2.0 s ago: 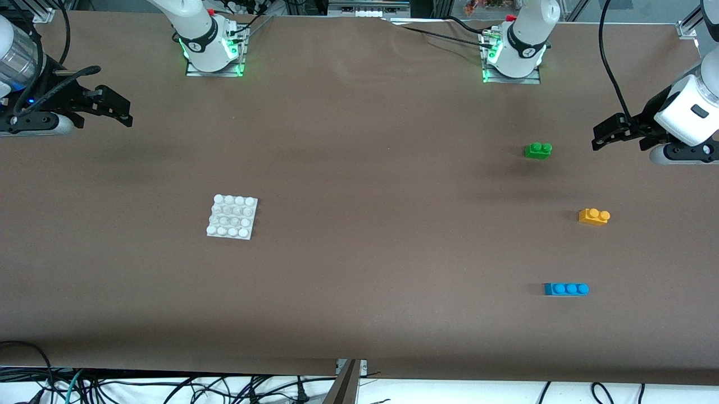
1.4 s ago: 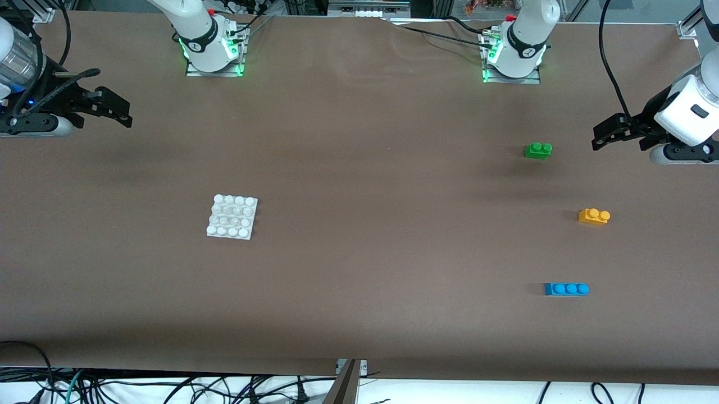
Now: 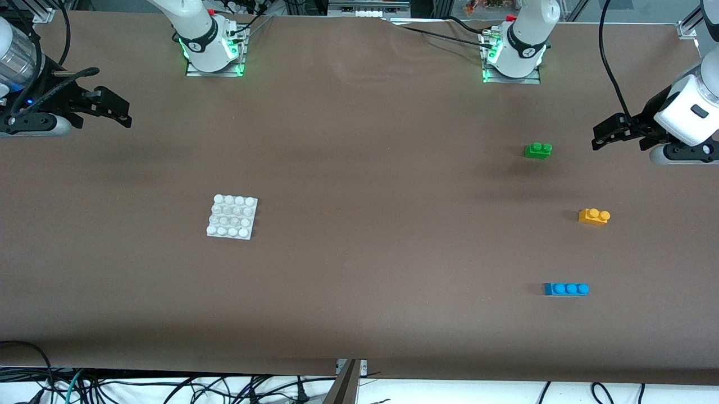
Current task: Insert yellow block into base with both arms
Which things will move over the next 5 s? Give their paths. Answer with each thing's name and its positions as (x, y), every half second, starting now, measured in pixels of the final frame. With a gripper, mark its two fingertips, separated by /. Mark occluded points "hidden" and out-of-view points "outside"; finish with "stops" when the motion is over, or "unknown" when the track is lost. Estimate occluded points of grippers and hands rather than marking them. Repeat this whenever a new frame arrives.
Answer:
robot's right gripper: (83, 124)/(127, 123) (83, 124)/(127, 123) (83, 124)/(127, 123) (83, 124)/(127, 123) (83, 124)/(127, 123) (84, 126)/(128, 125) (85, 127)/(129, 127) (84, 127)/(128, 127) (84, 129)/(129, 128) (85, 129)/(129, 128) (93, 136)/(136, 136)

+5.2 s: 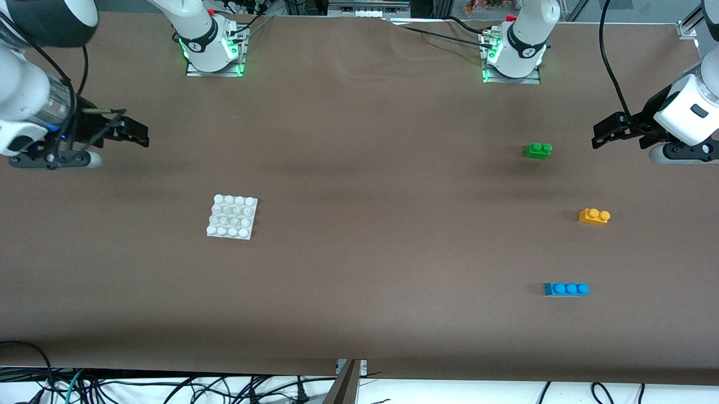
white studded base: (233, 217) (233, 217) (233, 217) (233, 217) (232, 217) (233, 219) (257, 218) (294, 214) (330, 210) (356, 196) (377, 193)
robot's right gripper: (104, 143)/(145, 143) (142, 177)/(179, 176) (176, 191)/(206, 193) (194, 208)/(222, 211) (200, 213)/(227, 215) (207, 220)/(233, 222) (235, 219)/(252, 220) (286, 210)/(303, 211) (308, 210)/(326, 210) (336, 200)/(354, 198) (358, 196)/(376, 194)

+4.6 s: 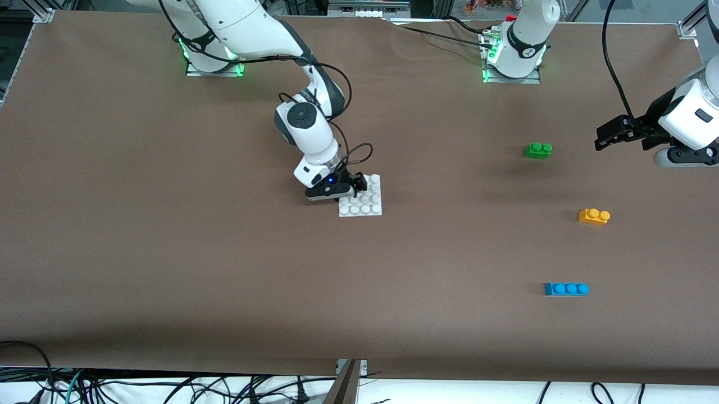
white studded base: (359, 195) (381, 192) (385, 193) (389, 193) stops
robot's left gripper: (598, 146)/(642, 145) (599, 146)/(643, 145) (599, 146)/(643, 145) (600, 146)/(644, 145) (600, 146)/(643, 145) (600, 146)/(643, 145) (598, 147)/(641, 144) (609, 175)/(652, 171) (625, 209)/(665, 208) (611, 216)/(646, 220) (591, 213)/(622, 218)
robot's right gripper: (339, 199)/(357, 197) (361, 196)/(379, 194) (372, 197)/(390, 195) (370, 201)/(398, 199) (323, 209)/(354, 213) (218, 207)/(253, 211) (101, 155)/(139, 158) (76, 140)/(118, 142) (64, 138)/(106, 141) (48, 127)/(93, 129) (48, 125)/(93, 127)

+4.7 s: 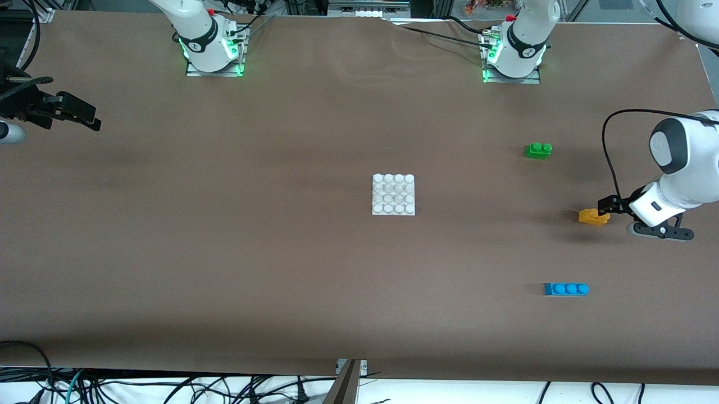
yellow block: (594, 217) (594, 217) (594, 217) (594, 217) (594, 217) (593, 221) (573, 223) (510, 214) hidden hidden hidden
robot's left gripper: (601, 213)/(634, 217) (587, 212)/(617, 217) (587, 212)/(617, 218) (586, 212)/(614, 218) (588, 213)/(608, 218) (588, 217)/(608, 222) (575, 217)/(597, 225) (505, 212)/(528, 219) (428, 190)/(450, 194) (394, 172)/(414, 176) (383, 176)/(402, 180)
robot's right gripper: (52, 125)/(97, 126) (48, 125)/(92, 127) (52, 126)/(96, 128) (52, 126)/(97, 128) (51, 127)/(96, 128) (51, 126)/(95, 128) (51, 126)/(96, 128) (52, 126)/(96, 128) (54, 126)/(99, 128) (66, 126)/(110, 126) (75, 129)/(118, 128)

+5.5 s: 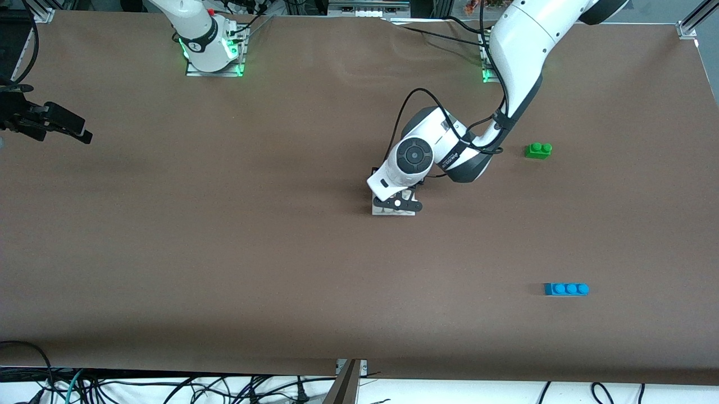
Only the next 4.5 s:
robot's left gripper: (384, 179)/(403, 181) (386, 182)/(406, 184) (383, 180)/(402, 181) (383, 180)/(403, 182) (384, 184)/(403, 185) (382, 184)/(411, 186) (415, 177)/(450, 175) (514, 178)/(557, 175) (591, 174)/(634, 171) (574, 151)/(617, 152)

